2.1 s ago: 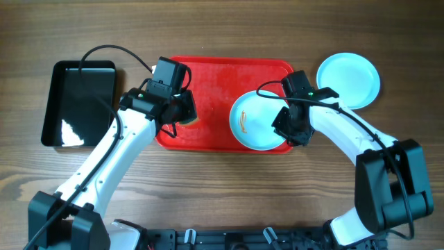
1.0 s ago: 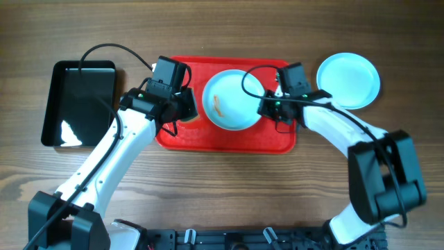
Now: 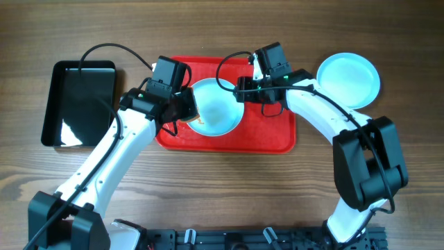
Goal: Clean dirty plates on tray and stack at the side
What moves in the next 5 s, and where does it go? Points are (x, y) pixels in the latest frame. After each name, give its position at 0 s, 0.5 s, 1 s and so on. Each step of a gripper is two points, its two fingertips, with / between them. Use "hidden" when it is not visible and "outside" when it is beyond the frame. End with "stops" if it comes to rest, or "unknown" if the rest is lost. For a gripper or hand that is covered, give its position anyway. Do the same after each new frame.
green and orange sponge: (188, 109) (188, 109) (188, 109) (194, 105) (200, 100) (206, 99) (209, 104) (207, 106) (204, 102) (209, 100) (206, 99)
robot's left gripper: (186, 104)/(186, 104) (186, 104)/(186, 104) (186, 104)/(186, 104) (188, 102)/(188, 102) (198, 101)/(198, 101) (209, 100)/(209, 100) (216, 105)/(216, 105) (191, 101)/(191, 101) (186, 93)/(186, 93) (214, 103)/(214, 103) (205, 95)/(205, 95)
robot's right gripper: (235, 92)/(252, 93) (234, 96)/(250, 96) (240, 98)/(244, 98) (243, 102)/(244, 102) (242, 104)/(242, 104) stops

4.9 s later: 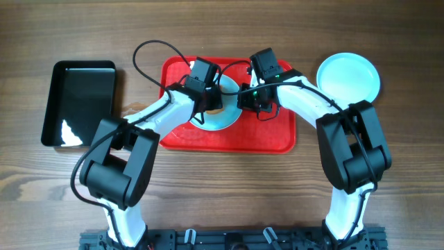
light blue plate: (213, 101) (211, 101) (211, 101) (211, 102) (210, 102) (210, 103) (221, 96) (241, 83) (248, 78) (250, 77) (252, 76)
green and orange sponge: (212, 102) (191, 92) (187, 86) (192, 87) (191, 88) (189, 89) (191, 91) (194, 96) (195, 98) stops
robot's left gripper: (213, 98)/(213, 98) (188, 90)/(188, 90) (175, 74)/(175, 74) (203, 97)/(203, 97) (197, 104)/(197, 104) (181, 98)/(181, 98) (169, 78)/(170, 78) (187, 91)/(188, 91) (197, 98)/(197, 98) stops
robot's right gripper: (241, 106)/(241, 106) (238, 106)/(239, 106) (239, 106)/(239, 106) (239, 106)/(239, 106) (239, 106)/(239, 106) (237, 107)/(237, 107) (240, 107)/(240, 107) (267, 87)/(268, 87) (301, 54)/(301, 54) (289, 42)/(289, 42) (275, 57)/(275, 57)

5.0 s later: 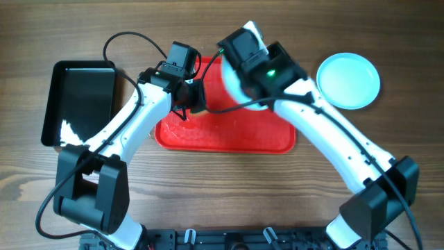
light blue plate: (253, 76) (283, 67) (323, 75) (348, 81) stops
green and orange sponge: (197, 101) (198, 101) (198, 101) (197, 100) (195, 97) (127, 86) (85, 108) (82, 113) stops
robot's left gripper: (197, 98)/(197, 98) (197, 98)/(198, 98) (197, 98)/(198, 98) (197, 96)/(198, 96) (192, 94)/(192, 94) (121, 85)/(121, 85) (82, 107)/(84, 104) (75, 111)/(92, 89) (76, 107)/(96, 79) (86, 121)/(105, 91) (86, 121)/(105, 91)
robot's right gripper: (273, 59)/(273, 59) (347, 59)/(348, 59) (382, 93)/(383, 94) (359, 69)/(377, 91) (256, 74)/(279, 83) (229, 90)/(257, 94) (231, 95)/(259, 100) (230, 94)/(258, 100) (233, 102)/(262, 105) (257, 141)/(293, 138) (259, 143)/(296, 140)

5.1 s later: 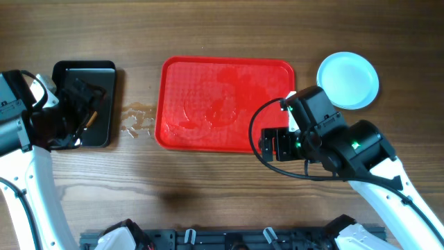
robot's left gripper: (86, 121)/(105, 91) (86, 121)/(105, 91) (86, 121)/(105, 91) (86, 121)/(105, 91) (86, 121)/(105, 91) (86, 121)/(105, 91) (86, 121)/(105, 91) (84, 124)/(104, 93) (128, 112)/(157, 103) (138, 132)/(166, 132) (124, 129)/(155, 128)
robot's right gripper: (260, 144)/(297, 140) (262, 120)/(297, 109) (313, 118)/(346, 117) (315, 126)/(348, 122) (321, 127)/(358, 127) stops

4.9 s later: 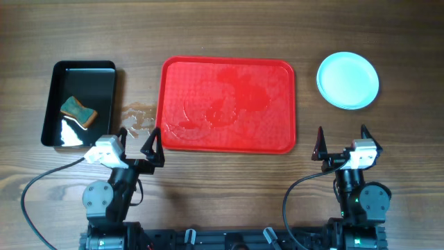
robot's left gripper: (126, 129)/(157, 128) (117, 126)/(150, 125) (117, 130)/(151, 129) (111, 133)/(147, 132) (113, 131)/(151, 133) (111, 132)/(149, 133) (104, 134)/(142, 131) stops

